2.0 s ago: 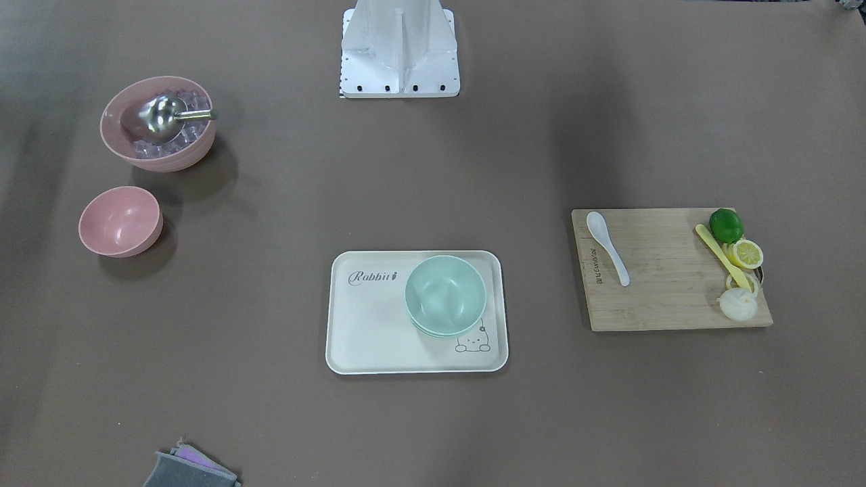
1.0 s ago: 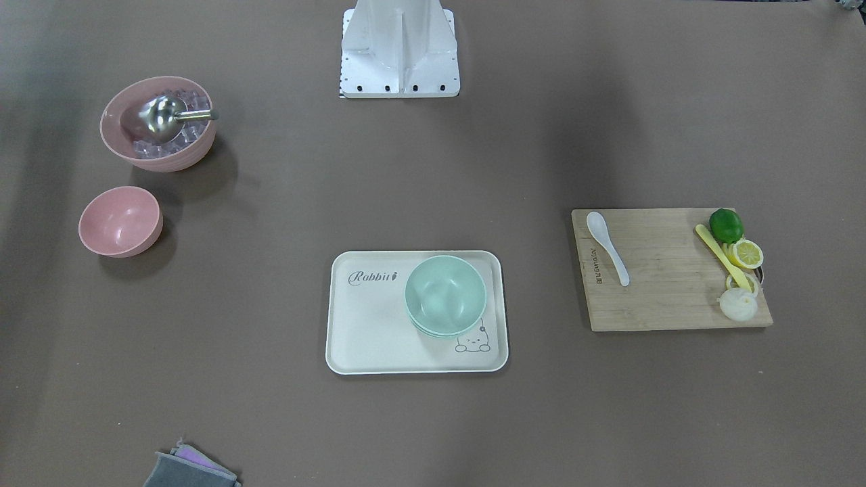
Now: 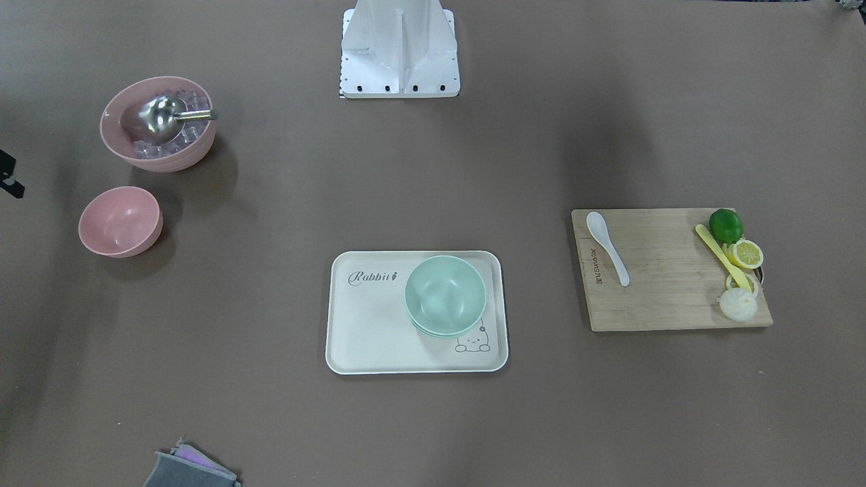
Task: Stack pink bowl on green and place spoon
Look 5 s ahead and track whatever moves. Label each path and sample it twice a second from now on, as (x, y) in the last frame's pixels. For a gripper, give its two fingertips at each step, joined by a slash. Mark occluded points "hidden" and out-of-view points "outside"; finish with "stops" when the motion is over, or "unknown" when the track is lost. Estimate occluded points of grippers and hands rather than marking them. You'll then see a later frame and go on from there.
small pink bowl: (120, 222) (120, 222) (120, 222) (120, 222) (151, 237) (205, 262) (258, 288) (342, 287) (427, 286) (451, 287) (449, 289)
robot's right gripper: (17, 192)/outside (64, 226)/(17, 236) (88, 234)/(57, 241) (100, 231)/(72, 238) (86, 236)/(84, 237) (121, 286)/(119, 287) (248, 291)/(246, 291) (364, 278)/(362, 277) (410, 283)/(408, 282) stops

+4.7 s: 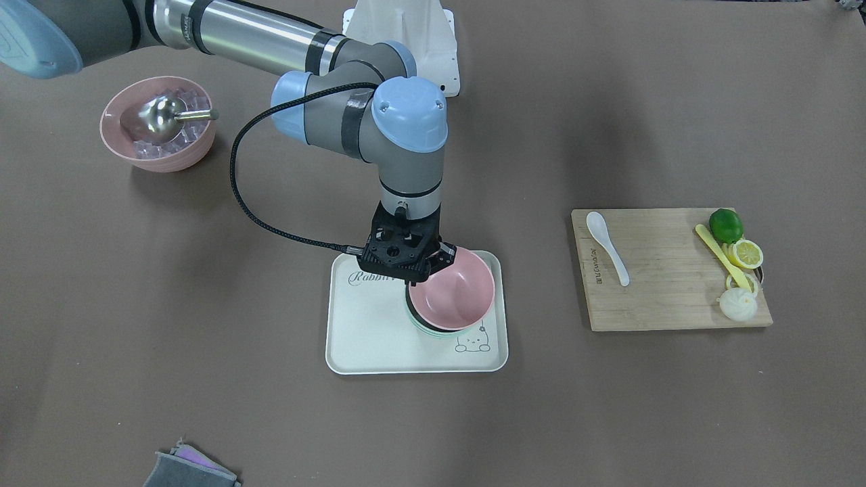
robot's left gripper: outside outside outside outside outside outside/(837, 186) (727, 233)/(683, 239) (649, 253)/(608, 260) (624, 257)/(599, 261) (612, 258)/(604, 260) (603, 259)/(596, 261)
robot's right gripper: (414, 287)/(412, 286) (408, 288)/(406, 287) (411, 288)/(409, 288) (417, 296)/(406, 293) (405, 315)/(351, 307) (252, 308)/(190, 314) (81, 288)/(14, 298) outside outside stops

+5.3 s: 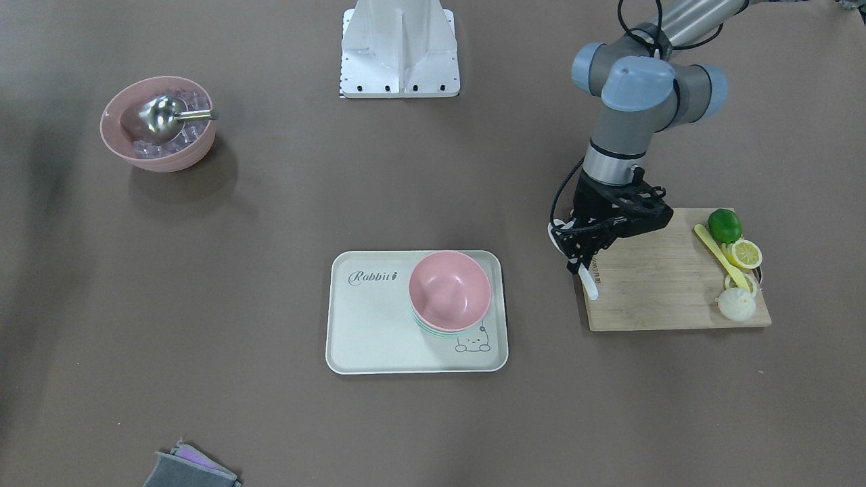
white spoon: (571, 257) (516, 283) (480, 294) (467, 296) stops
robot's left gripper: (583, 269)/(576, 272) (519, 290)/(512, 294) (493, 309)/(485, 314) (472, 301)/(464, 305) (482, 290)/(449, 305) (547, 259)/(493, 272) (740, 242)/(673, 244) outside/(832, 197) outside/(856, 169) outside/(847, 150) outside

